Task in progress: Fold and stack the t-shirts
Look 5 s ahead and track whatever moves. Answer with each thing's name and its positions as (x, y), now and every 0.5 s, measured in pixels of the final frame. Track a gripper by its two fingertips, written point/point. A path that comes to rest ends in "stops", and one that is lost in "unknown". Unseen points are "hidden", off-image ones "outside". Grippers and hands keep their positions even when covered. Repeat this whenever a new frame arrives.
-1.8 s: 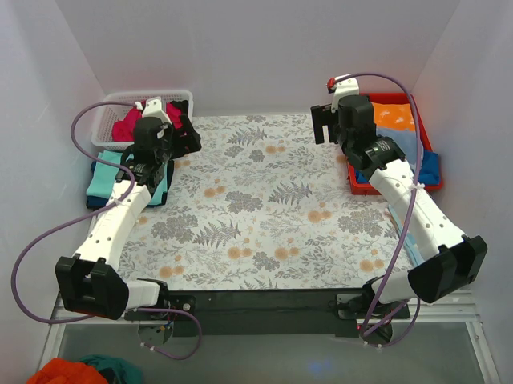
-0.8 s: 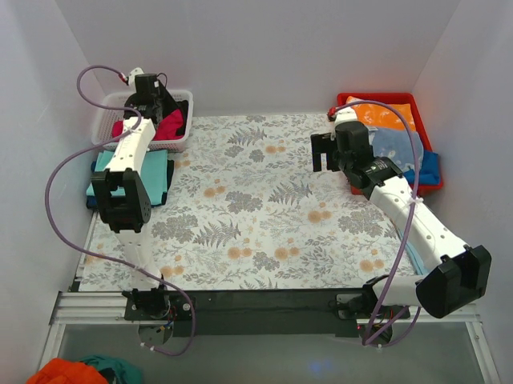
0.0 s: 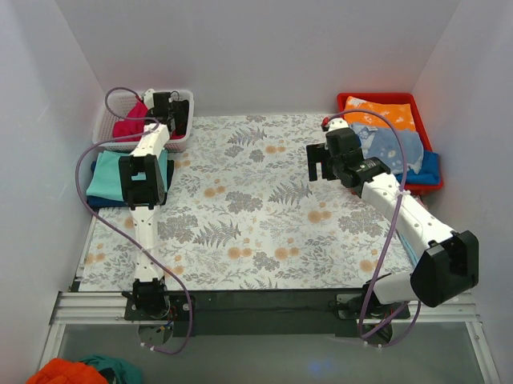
crimson t-shirt: (147, 125) (147, 125) (162, 110) (214, 134) (250, 158) (258, 180) (262, 186) (272, 189) (271, 189) (268, 188) (253, 184)
robot's left gripper: (168, 128)/(179, 119) (173, 125)/(174, 124) (166, 78)/(167, 76) (226, 59)/(228, 58) (283, 153)/(285, 153) (316, 197)/(318, 198) (272, 178)/(297, 179) (237, 202)/(253, 199) (249, 202)/(251, 202) (237, 159)/(239, 158) (215, 137)/(217, 136)
robot's right gripper: (313, 170)/(340, 166) (312, 172)/(339, 168) (313, 173)/(339, 169) (326, 162)/(355, 161) (343, 158)/(373, 162) (350, 160)/(382, 165) (332, 172)/(361, 171) (313, 185)/(338, 182) (311, 192)/(337, 190) (311, 217)/(336, 213) (296, 226)/(318, 220)

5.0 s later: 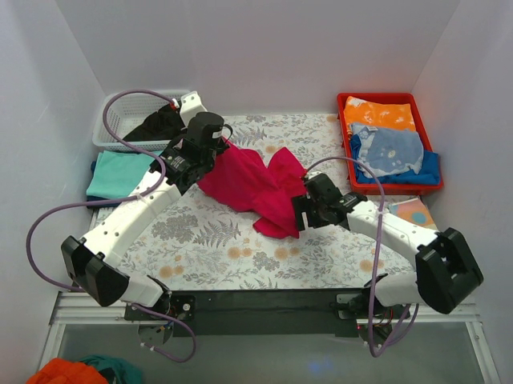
crimson t-shirt: (253, 184) (243, 180) (237, 162) (243, 138) (256, 144) (259, 150) (262, 155) stops
robot's left gripper: (216, 137)/(218, 136) (196, 136)/(198, 135) (176, 103)/(178, 102) (165, 68)/(168, 66) (121, 106)/(123, 105) (194, 103)/(196, 102) (212, 95)/(214, 95) (198, 100)/(222, 92) (177, 172)/(190, 166) (179, 179)/(188, 173) (181, 190)/(190, 184)
robot's right gripper: (298, 225)/(320, 219) (282, 228)/(295, 223) (303, 183)/(303, 183) (352, 108)/(352, 108) (349, 130)/(349, 130) (313, 151)/(313, 151) (324, 145)/(324, 145) (311, 132)/(332, 129) (296, 192)/(315, 187) (295, 195)/(314, 192) (296, 197)/(315, 194)

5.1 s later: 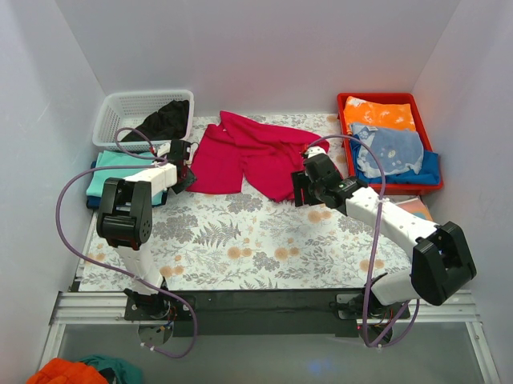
crimson t-shirt: (264, 158) (264, 158) (264, 158) (263, 159) (256, 165) (245, 172) (242, 179) (243, 182) (233, 178) (230, 183) (230, 183)
robot's left gripper: (182, 189)/(189, 184) (184, 188)/(189, 184) (185, 191)/(191, 188) (189, 190)/(190, 189) (173, 180)/(174, 180) (141, 161)/(143, 160) (128, 154)/(130, 153) (114, 128)/(116, 126) (124, 123)/(126, 122) (139, 143)/(141, 142) (140, 144)/(142, 143)
robot's right gripper: (296, 198)/(316, 195) (300, 206)/(319, 203) (301, 207)/(320, 204) (301, 207)/(319, 204) (301, 212)/(319, 209) (295, 205)/(309, 203) (283, 201)/(294, 198) (307, 212)/(319, 210) (314, 186)/(326, 186) (305, 224)/(318, 222) (304, 221)/(318, 219)

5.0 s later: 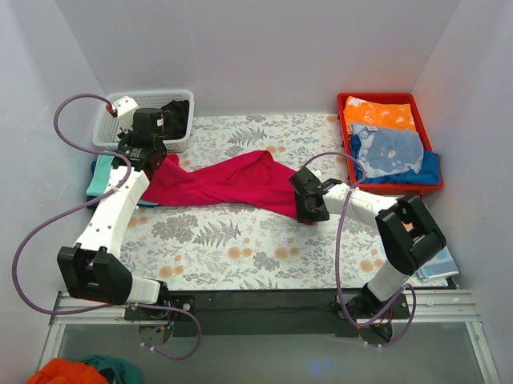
crimson t-shirt: (230, 183) (229, 183) (232, 182) (234, 149) (211, 141) (206, 158) (243, 132) (248, 95) (240, 129) (232, 163) (255, 99)
robot's left gripper: (140, 145)/(142, 143) (138, 145)/(140, 144) (136, 138)/(138, 137) (118, 65)/(120, 63) (66, 19)/(68, 17) outside (129, 8)/(131, 6) outside outside (116, 5)/(119, 3) outside
robot's right gripper: (304, 221)/(317, 219) (303, 214)/(304, 214) (323, 216)/(323, 216) (346, 118)/(346, 118) (373, 123)/(373, 123) (366, 120)/(366, 120) (377, 76)/(377, 76) (393, 82)/(393, 82) (408, 87)/(408, 87) (373, 96)/(373, 96) (372, 58)/(372, 58)

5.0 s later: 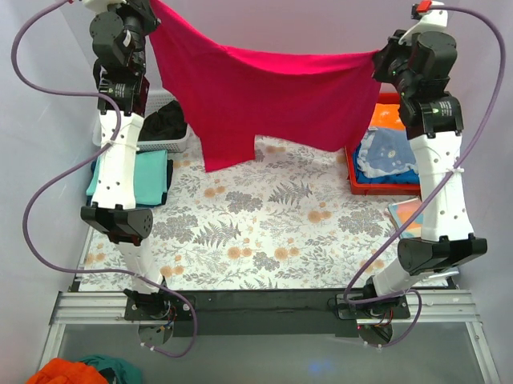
crimson t-shirt: (256, 94) (259, 128) (257, 185) (256, 190) (255, 191) (255, 190) (255, 185) stops
robot's left gripper: outside (163, 93)/(164, 92) (159, 207)/(160, 206) (156, 226)/(157, 224) (137, 227)/(138, 225) (151, 205)/(152, 203) (166, 179)/(167, 178) (175, 170)/(176, 168) (173, 166)/(188, 153) (173, 196)/(188, 180) (180, 212)/(191, 197)
robot's right gripper: (376, 54)/(376, 54) (349, 165)/(349, 165) (343, 231)/(343, 231) (347, 249)/(347, 249) (347, 260)/(347, 260) (349, 240)/(349, 240) (350, 226)/(350, 226) (351, 221)/(351, 221) (347, 210)/(356, 216) (334, 213)/(343, 217) (329, 225)/(337, 228)

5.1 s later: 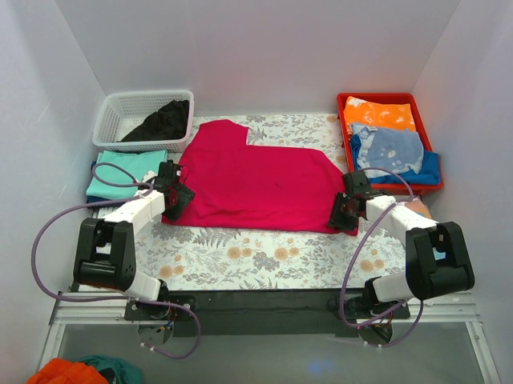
crimson t-shirt: (256, 183) (256, 184) (256, 188) (263, 201) stops
robot's left gripper: (180, 215)/(190, 200) (174, 218)/(182, 203) (175, 229)/(180, 214) (175, 247)/(178, 238) (186, 239)/(194, 228) (202, 240)/(209, 233) (207, 231)/(209, 230) (221, 208)/(222, 207) (231, 201)/(233, 200) (213, 197)/(227, 192) (197, 241)/(209, 231)
robot's right gripper: (329, 225)/(336, 228) (345, 224)/(352, 227) (355, 227)/(359, 230) (368, 236)/(371, 237) (369, 219)/(374, 221) (370, 215)/(375, 218) (370, 214)/(375, 217) (370, 216)/(375, 219) (368, 220)/(373, 222) (365, 220)/(371, 223) (338, 228)/(347, 230)

